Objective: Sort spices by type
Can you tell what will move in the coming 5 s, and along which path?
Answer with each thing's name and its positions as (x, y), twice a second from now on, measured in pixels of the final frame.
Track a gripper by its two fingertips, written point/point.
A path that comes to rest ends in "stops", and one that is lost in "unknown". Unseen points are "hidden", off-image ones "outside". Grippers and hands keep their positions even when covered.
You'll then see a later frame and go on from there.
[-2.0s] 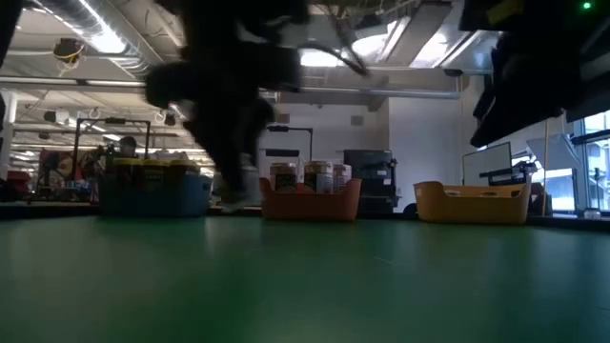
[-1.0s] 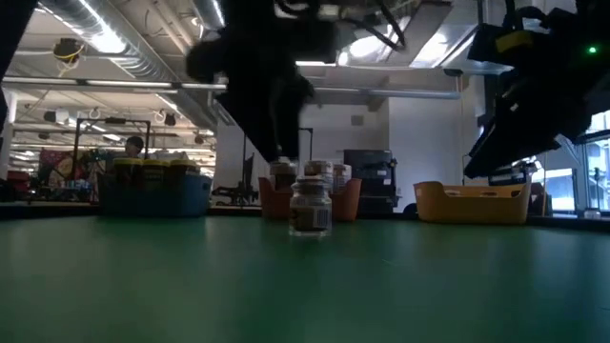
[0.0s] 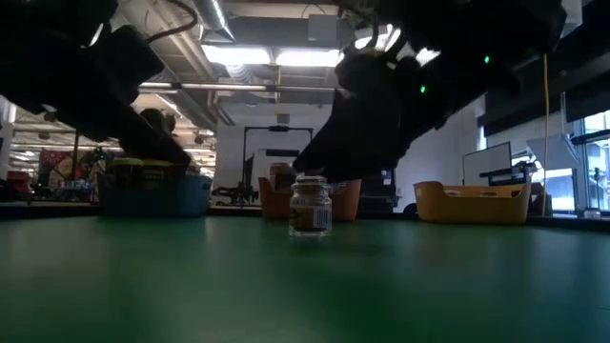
small glass spice jar with barcode label: (311, 206) (311, 205) (338, 162) (402, 126) (437, 143) (437, 161) (436, 176) hidden hidden hidden hidden
robot's left gripper: (187, 161)/(158, 143) (208, 148)/(182, 144) (211, 152)/(187, 151) (211, 152)/(187, 151) (211, 152)/(187, 151) (211, 152)/(187, 151) (211, 152)/(187, 151) (211, 152)/(188, 151) (211, 152)/(188, 149) (201, 136)/(191, 131) (166, 116)/(165, 115)
robot's right gripper: (296, 163)/(317, 179) (286, 202)/(304, 206) (301, 173)/(313, 175) (386, 127)/(399, 121) (427, 150)/(443, 145) (421, 165)/(437, 163) (422, 182)/(439, 181) (420, 190)/(446, 188) (403, 160)/(430, 158) (363, 116)/(368, 123) (379, 79)/(378, 81)

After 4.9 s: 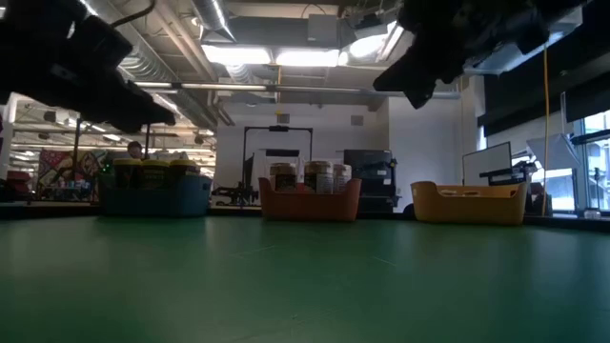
robot's left gripper: (173, 115)/(171, 114) (157, 105)/(157, 105) (154, 100)/(153, 100) (150, 81)/(149, 81) (148, 73)/(147, 73) stops
robot's right gripper: (373, 82)/(372, 82) (428, 87)/(426, 90) (466, 90)/(465, 93) (481, 92)/(479, 94) (489, 84)/(486, 87) stops

